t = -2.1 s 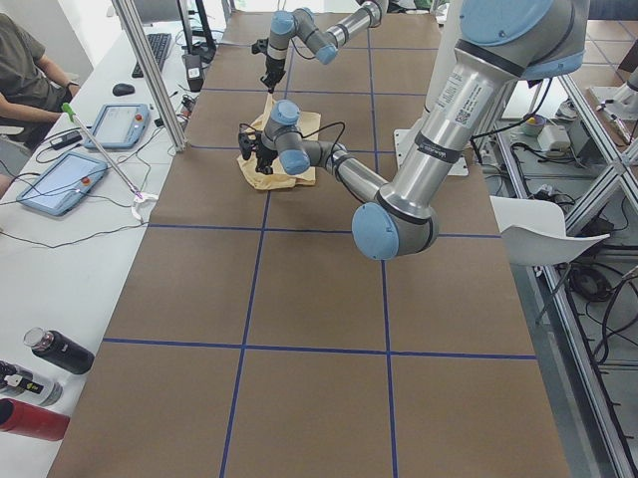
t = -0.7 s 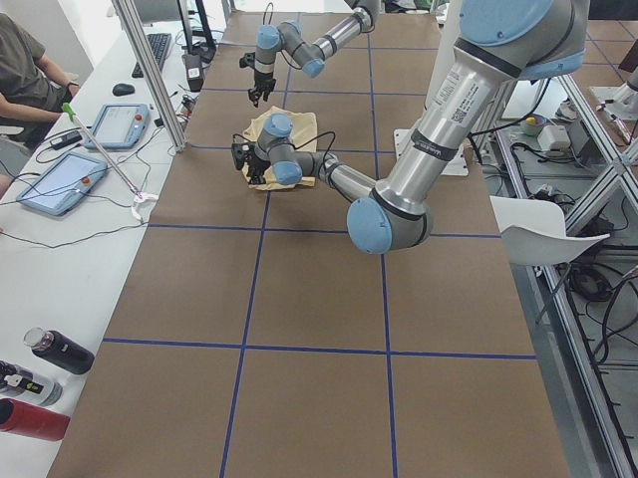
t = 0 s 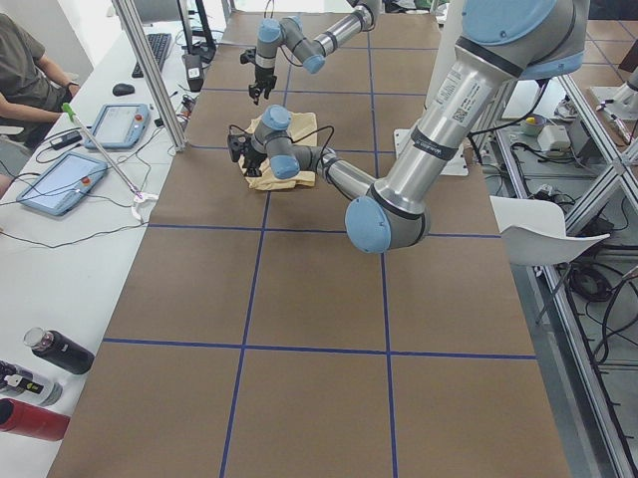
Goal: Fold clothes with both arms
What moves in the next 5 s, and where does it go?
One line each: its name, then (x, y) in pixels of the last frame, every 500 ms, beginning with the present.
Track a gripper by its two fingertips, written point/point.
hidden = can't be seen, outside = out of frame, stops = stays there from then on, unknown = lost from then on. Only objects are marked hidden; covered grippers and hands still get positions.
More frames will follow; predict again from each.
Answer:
robot's right gripper: (257, 104)/(267, 99) (253, 106)/(262, 102) (249, 113)/(258, 108) (252, 118)/(260, 114) (251, 120)/(259, 116) (253, 123)/(260, 119) (256, 122)/(256, 121) (253, 116)/(253, 116) (257, 105)/(257, 105) (261, 105)/(261, 105) (255, 109)/(260, 106)

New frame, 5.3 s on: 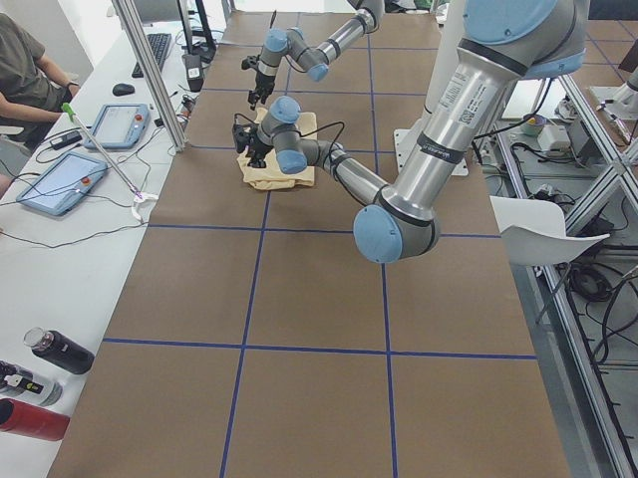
pale yellow shirt: (280, 149) (280, 149) (280, 149) (280, 149) (280, 149) (281, 149) (296, 144) (313, 138) (325, 136) (335, 135) (335, 135)
robot's left gripper: (250, 166)/(248, 158) (250, 166)/(249, 158) (250, 164)/(248, 156) (248, 162)/(247, 154) (249, 161)/(247, 153) (249, 160)/(247, 152) (249, 160)/(247, 152) (250, 161)/(248, 153) (256, 153)/(254, 145) (285, 150)/(282, 140) (322, 166)/(318, 156)
robot's right gripper: (254, 109)/(264, 104) (277, 105)/(288, 101) (297, 110)/(308, 107) (304, 115)/(314, 112) (307, 115)/(313, 114) (313, 110)/(313, 110) (326, 104)/(326, 104) (356, 105)/(356, 105) (386, 109)/(387, 108) (377, 106)/(386, 101) (330, 88)/(344, 85)

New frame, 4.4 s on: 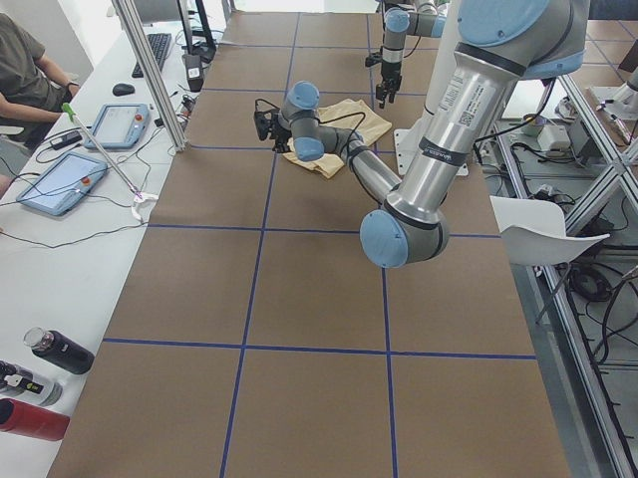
pale yellow shirt: (335, 135) (335, 135) (334, 135) (334, 135) (334, 135) (325, 141) (314, 149) (306, 154) stops
robot's left gripper: (277, 150)/(274, 140) (318, 163)/(315, 152) (332, 178)/(328, 168) (333, 178)/(329, 169) (331, 177)/(329, 173) (316, 174)/(315, 174) (275, 171)/(275, 170) (242, 175)/(242, 172) (242, 175)/(242, 162) (249, 172)/(249, 158) (251, 168)/(250, 154)
robot's right gripper: (381, 108)/(389, 103) (338, 90)/(353, 87) (303, 86)/(318, 82) (300, 87)/(315, 83) (300, 89)/(315, 85) (300, 90)/(315, 85) (300, 90)/(315, 86) (301, 93)/(316, 88) (313, 108)/(328, 104) (338, 128)/(353, 123) (343, 136)/(356, 131)

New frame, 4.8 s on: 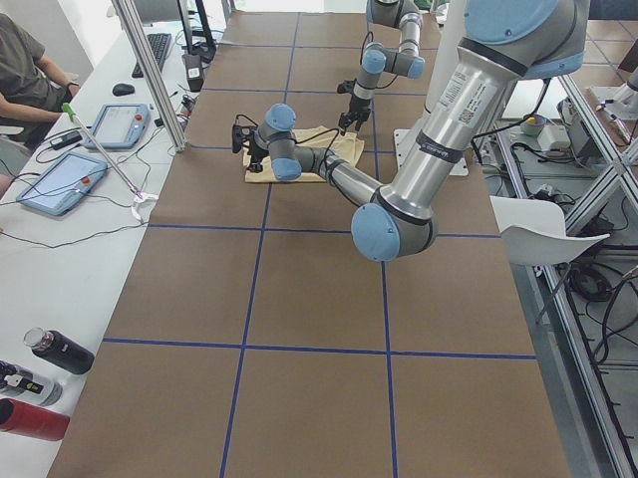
robot's left gripper: (250, 169)/(250, 155) (251, 167)/(251, 153) (251, 167)/(251, 152) (252, 168)/(252, 154) (268, 166)/(266, 151) (315, 162)/(308, 149) (348, 174)/(340, 163) (364, 178)/(355, 167) (363, 179)/(356, 169) (361, 177)/(355, 170) (355, 171)/(354, 170)

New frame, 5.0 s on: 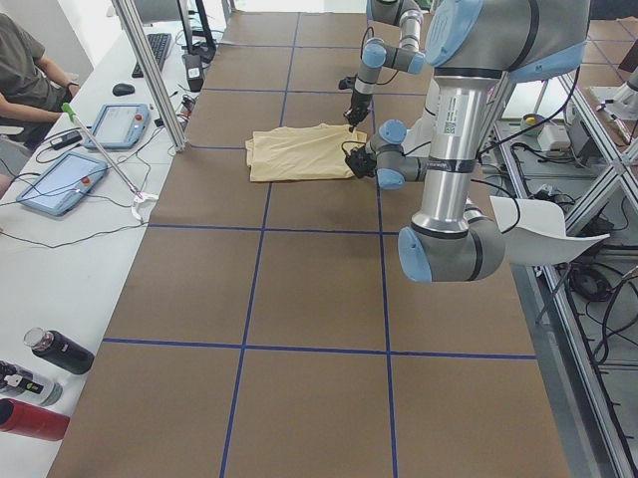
pale yellow shirt: (304, 153) (300, 153) (296, 153) (291, 153) (284, 153) (278, 154) (273, 154) stops
robot's left gripper: (355, 172)/(354, 170) (351, 165)/(351, 165) (341, 160)/(341, 160) (322, 150)/(322, 150) (299, 147)/(299, 146) (273, 153)/(272, 153) (257, 158)/(257, 158) (250, 160)/(250, 159) (243, 160)/(243, 159) (229, 166)/(224, 157) (228, 166)/(224, 156)
robot's right gripper: (351, 131)/(352, 131) (351, 128)/(352, 128) (343, 122)/(344, 122) (321, 114)/(322, 114) (300, 115)/(301, 115) (286, 115)/(287, 115) (269, 119)/(270, 119) (261, 123)/(262, 122) (255, 123)/(256, 123) (234, 118)/(250, 119) (232, 114)/(253, 114)

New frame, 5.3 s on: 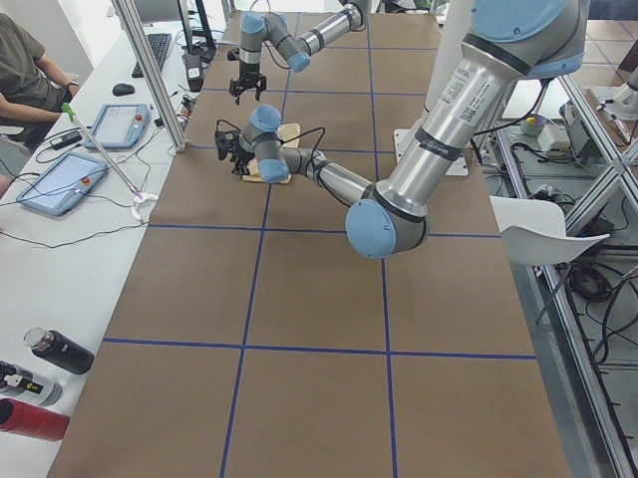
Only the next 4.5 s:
robot's left gripper: (234, 172)/(232, 161) (234, 203)/(237, 191) (235, 249)/(241, 238) (240, 290)/(250, 276) (241, 316)/(260, 286) (251, 319)/(268, 288) (250, 311)/(268, 280) (249, 299)/(267, 269) (255, 300)/(273, 270) (255, 300)/(273, 270)
robot's right gripper: (239, 105)/(257, 102) (249, 69)/(261, 63) (265, 38)/(271, 31) (293, 21)/(294, 12) (301, 17)/(302, 7) stops

